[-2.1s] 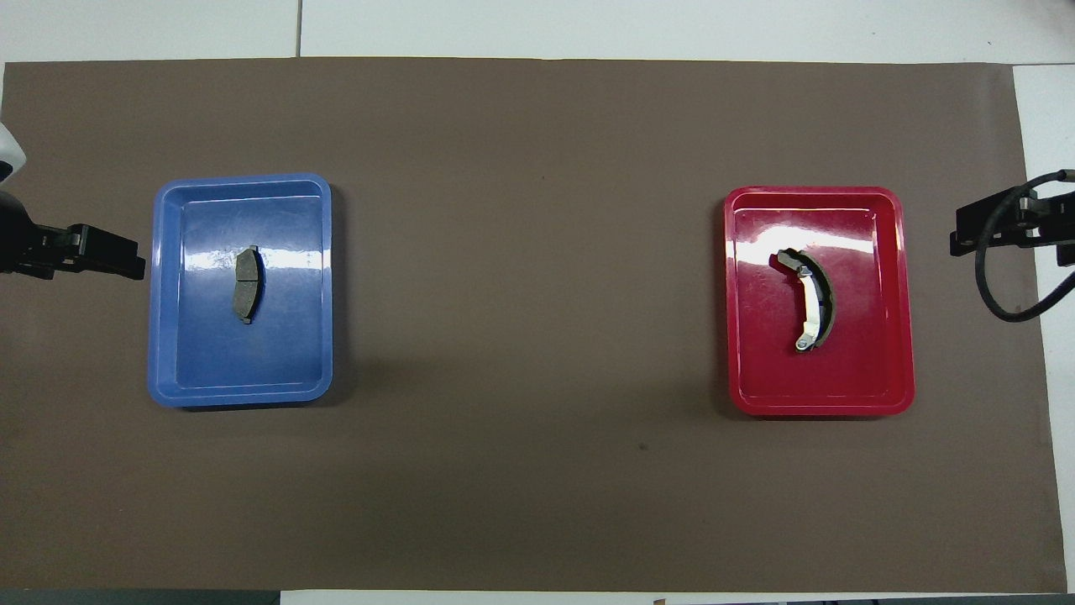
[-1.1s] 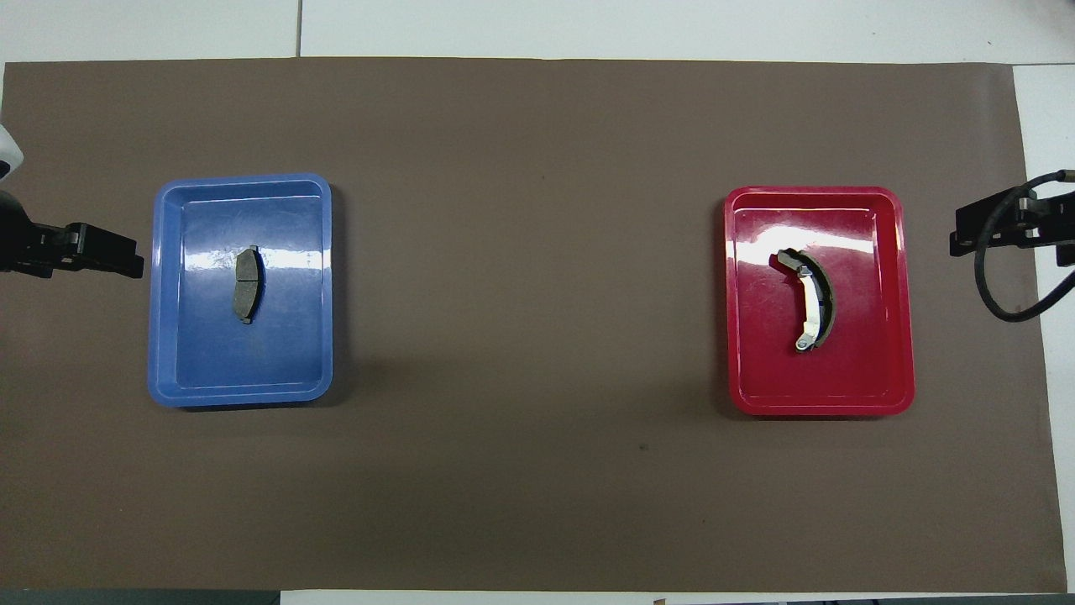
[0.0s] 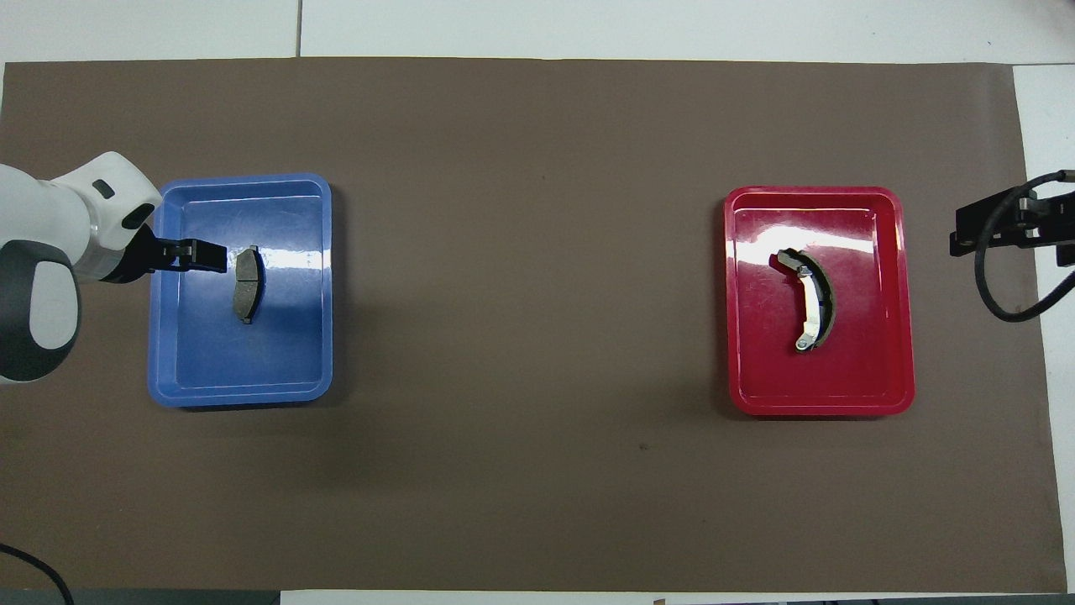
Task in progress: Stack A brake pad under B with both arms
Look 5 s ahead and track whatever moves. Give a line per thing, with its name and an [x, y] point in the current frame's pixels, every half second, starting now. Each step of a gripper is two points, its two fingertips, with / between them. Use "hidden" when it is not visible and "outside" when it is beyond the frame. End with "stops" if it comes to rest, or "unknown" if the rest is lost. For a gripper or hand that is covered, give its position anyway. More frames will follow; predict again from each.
small dark grey brake pad: [247, 284] [247, 284] [247, 284] [243, 282] [236, 279] [319, 278] [445, 291] [487, 296] [497, 299] stops
robot's left gripper: [213, 258]/[145, 260] [248, 272]/[189, 274] [260, 264]/[203, 265] [257, 271]/[220, 275] [244, 267]/[219, 270] [333, 251]/[307, 254] [458, 275]/[433, 277] [497, 279]/[474, 281] [516, 277]/[470, 281] [446, 234]/[384, 246] [277, 241]/[207, 251]
robot's right gripper: [1062, 253]/[961, 244] [1062, 253]/[961, 244] [1062, 253]/[961, 244] [1062, 253]/[961, 244] [1065, 253]/[964, 243] [1009, 251]/[920, 242] [911, 268]/[840, 260] [860, 284]/[798, 279] [848, 300]/[790, 298] [843, 303]/[792, 305] [829, 301]/[803, 302]

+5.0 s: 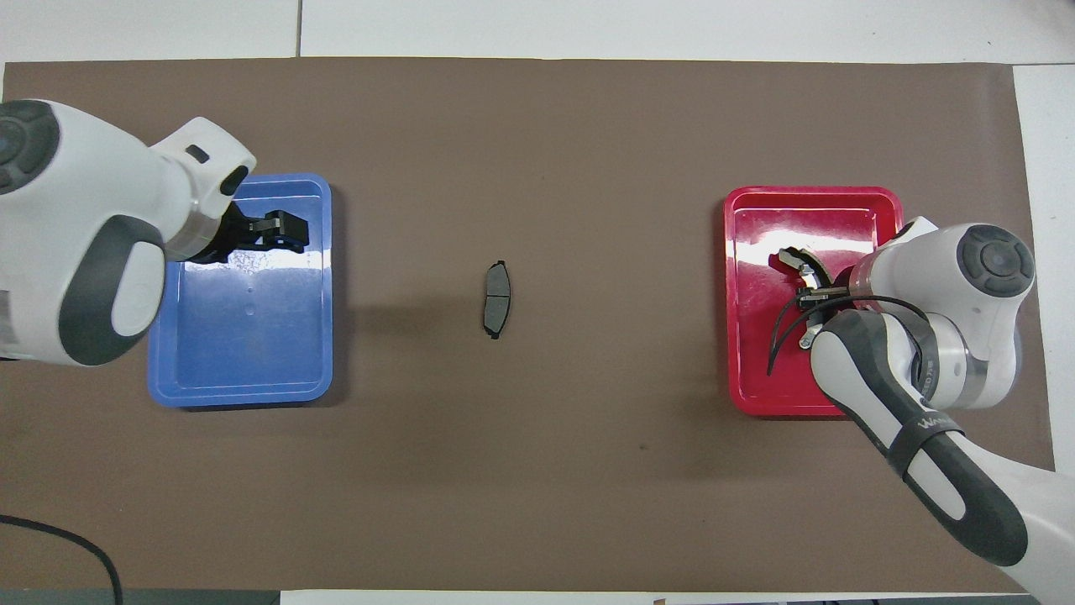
curved black and silver brake shoe: [813, 296] [780, 253] [661, 241] hidden hidden hidden hidden hidden hidden [502, 296] [502, 296]
robot's left gripper: [292, 239]/[223, 250] [135, 266]/[51, 274] [88, 279]/outside stops
robot's right gripper: [829, 302]/[802, 303] [812, 262]/[783, 262] [673, 253]/[644, 249] [569, 276]/[542, 271] [531, 304]/[504, 298] [526, 306]/[500, 300] [527, 307]/[502, 301] [526, 305]/[500, 300] [541, 302]/[483, 288] [694, 223]/[625, 211] [875, 259]/[797, 256]

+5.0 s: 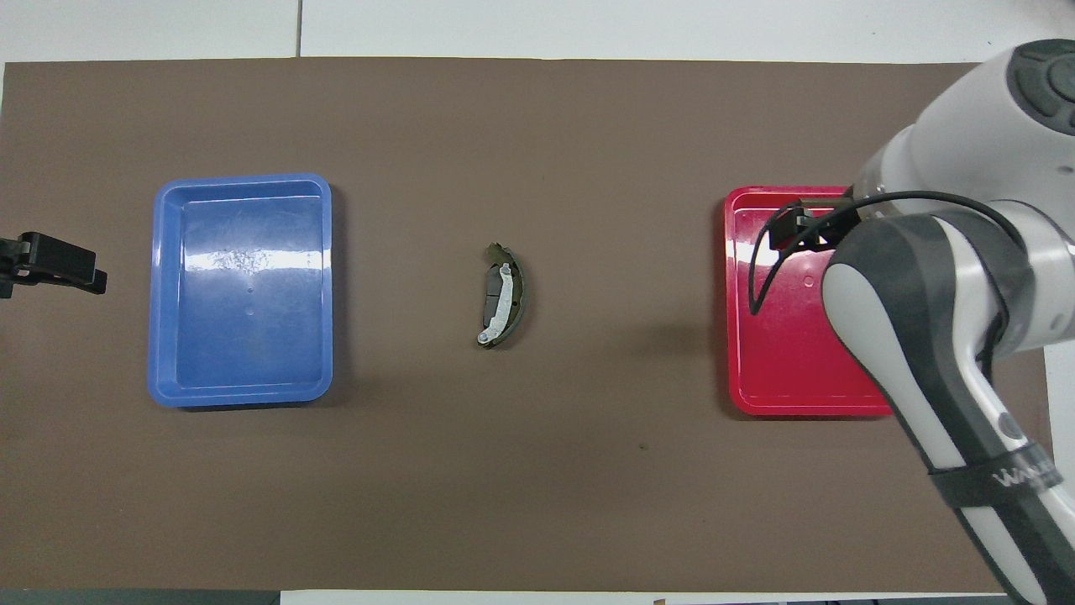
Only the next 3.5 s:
robot's right gripper: [863, 254]/[785, 250] [998, 308]/[916, 302] outside/[986, 277] [1065, 271]/[968, 265] [1048, 251]/[949, 248] stops

